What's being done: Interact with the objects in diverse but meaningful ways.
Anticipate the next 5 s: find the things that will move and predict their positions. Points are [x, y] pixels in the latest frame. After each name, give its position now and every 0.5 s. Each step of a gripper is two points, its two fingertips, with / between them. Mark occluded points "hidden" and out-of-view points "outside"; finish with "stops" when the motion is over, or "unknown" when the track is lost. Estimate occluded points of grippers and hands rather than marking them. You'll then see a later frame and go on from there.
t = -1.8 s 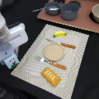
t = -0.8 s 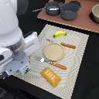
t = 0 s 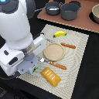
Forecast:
light blue milk carton: [31, 66] [32, 67] [32, 67] hidden hidden [32, 67] stops
gripper: [26, 68]/[34, 61] [26, 71]/[38, 60] [29, 72]/[43, 60] [35, 78]/[50, 64] [41, 83]/[54, 70] [48, 85]/[60, 73] [49, 85]/[60, 73] [48, 85]/[59, 73] [49, 84]/[57, 75] [53, 84]/[60, 76] [61, 78]/[71, 72]

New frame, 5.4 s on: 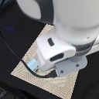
gripper: [63, 66]/[75, 61] [67, 55]/[79, 50] [70, 48]/[81, 43] [68, 45]/[78, 40] [66, 44]/[75, 40] [65, 43]/[73, 39] [64, 44]/[71, 40] [60, 49]/[68, 45] [59, 50]/[66, 46] [56, 52]/[63, 48] [54, 52]/[61, 49]

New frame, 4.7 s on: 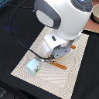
gripper: [55, 52]/[62, 49] [53, 52]/[60, 49] [52, 52]/[61, 50] [52, 53]/[61, 51] [53, 53]/[61, 51] [50, 54]/[64, 50] [48, 55]/[63, 52] [43, 49]/[61, 46] [36, 46]/[53, 41] [33, 50]/[47, 41] [28, 56]/[40, 44]

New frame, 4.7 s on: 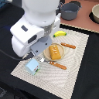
light blue milk carton: [32, 67] [32, 67] [32, 67] [32, 67] hidden hidden hidden hidden hidden [28, 68] [34, 57]
gripper: [32, 52]/[45, 42] [25, 59]/[36, 46] [24, 66]/[35, 52] [27, 70]/[37, 56] [28, 72]/[38, 58] [29, 74]/[38, 61] [28, 74]/[37, 61] [29, 72]/[35, 64] [26, 75]/[33, 66] [23, 73]/[31, 65] [31, 60]/[38, 52]

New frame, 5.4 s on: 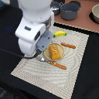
light blue milk carton: [40, 46] [43, 41] [44, 36] [40, 32] [34, 30] [29, 32] [25, 34] stops
gripper: [38, 49]/[43, 41] [44, 40]/[48, 33] [44, 36]/[48, 30] [40, 32]/[43, 26] [34, 30]/[38, 25] [27, 33]/[32, 28] [22, 35]/[28, 31] [21, 35]/[31, 29] [24, 33]/[34, 26] [33, 39]/[43, 31] [41, 43]/[51, 35]

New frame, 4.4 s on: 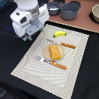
yellow toy banana: [60, 34] [60, 34] [60, 34] [60, 34] [60, 34] [60, 34] [60, 34] [60, 34] hidden [61, 33] [64, 30]
gripper: [31, 37]/[41, 30] [40, 42]/[49, 34] [44, 43]/[55, 35] [50, 36]/[61, 28] [56, 27]/[64, 19] [58, 29]/[62, 21] [60, 31]/[60, 23] [59, 35]/[60, 27] [59, 39]/[60, 30] [61, 37]/[62, 34] [66, 31]/[66, 29]

